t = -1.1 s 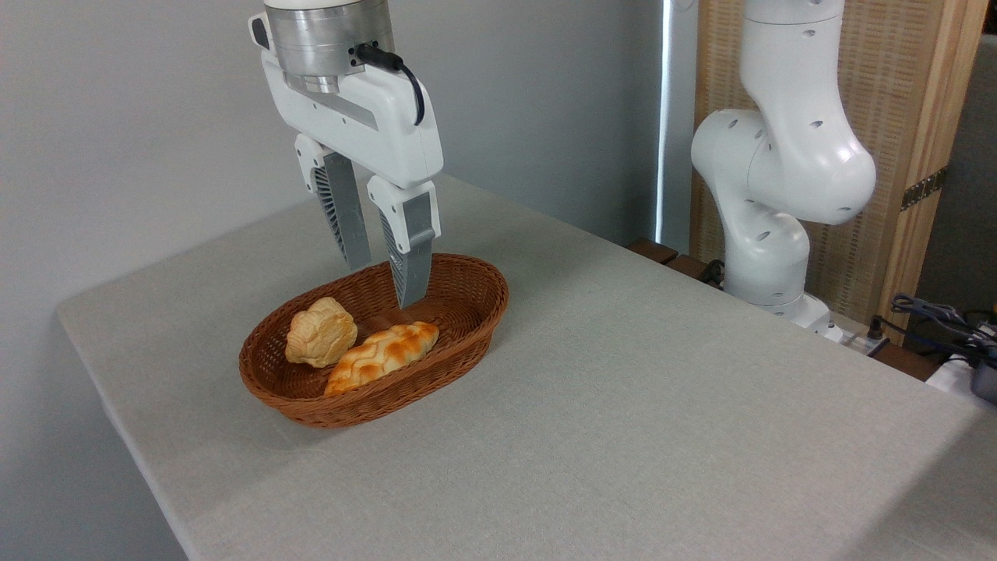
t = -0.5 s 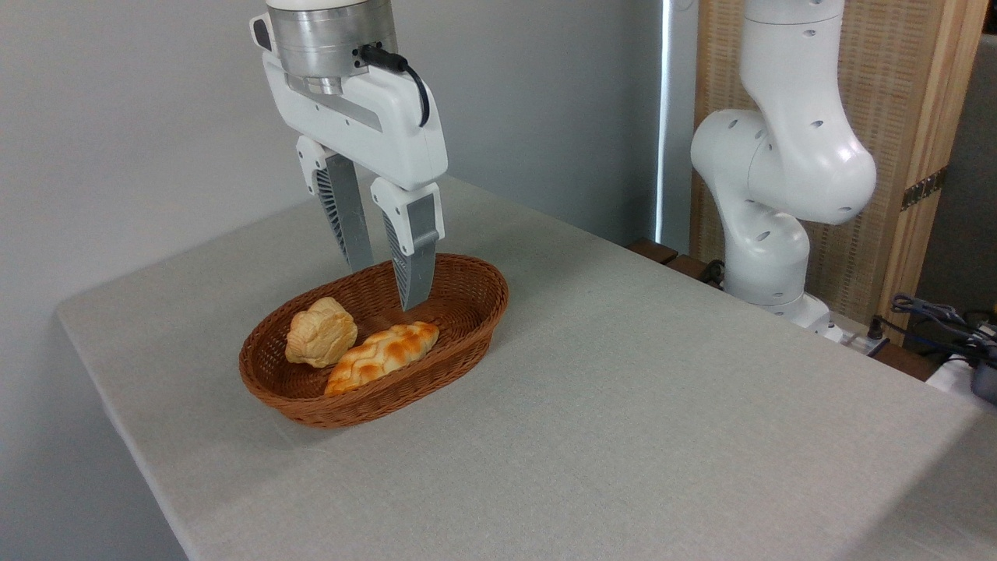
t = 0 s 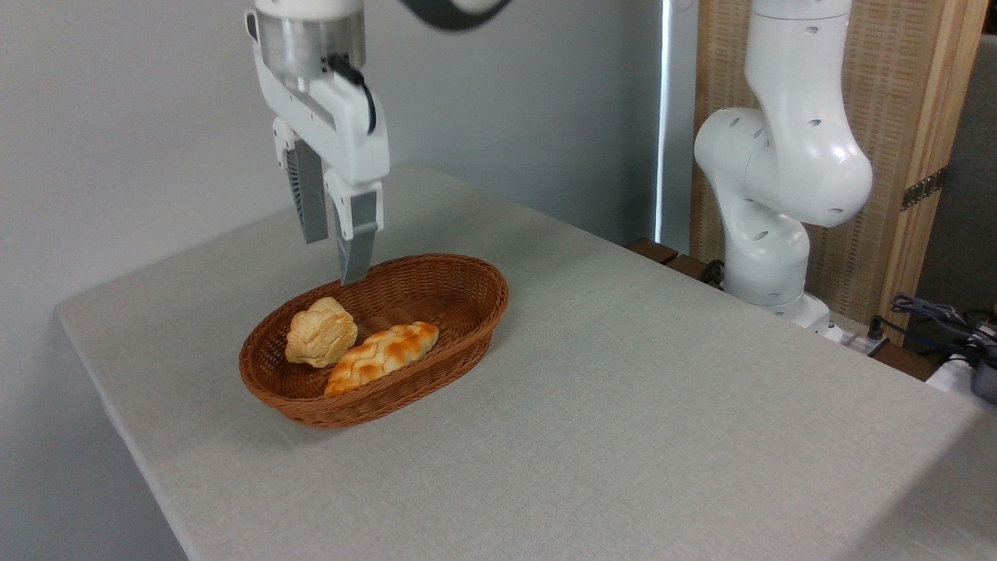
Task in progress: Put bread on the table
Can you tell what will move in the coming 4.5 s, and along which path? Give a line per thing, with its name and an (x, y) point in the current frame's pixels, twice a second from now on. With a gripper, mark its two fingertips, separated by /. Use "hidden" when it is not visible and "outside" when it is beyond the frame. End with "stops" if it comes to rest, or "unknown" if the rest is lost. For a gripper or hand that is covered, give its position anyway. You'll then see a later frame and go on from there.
round knotted bread roll: (321, 332) (321, 332) (321, 332) (321, 333) (320, 327) (318, 336) (327, 410) (333, 466) (349, 490) (362, 495)
robot gripper: (315, 242)/(351, 282) (298, 277)/(335, 318) (299, 312)/(333, 349) (304, 314)/(328, 343) (302, 308)/(327, 338) (296, 315)/(328, 348) (300, 393)/(338, 424) (310, 453)/(350, 485) (332, 455)/(379, 491) (344, 392)/(408, 434)

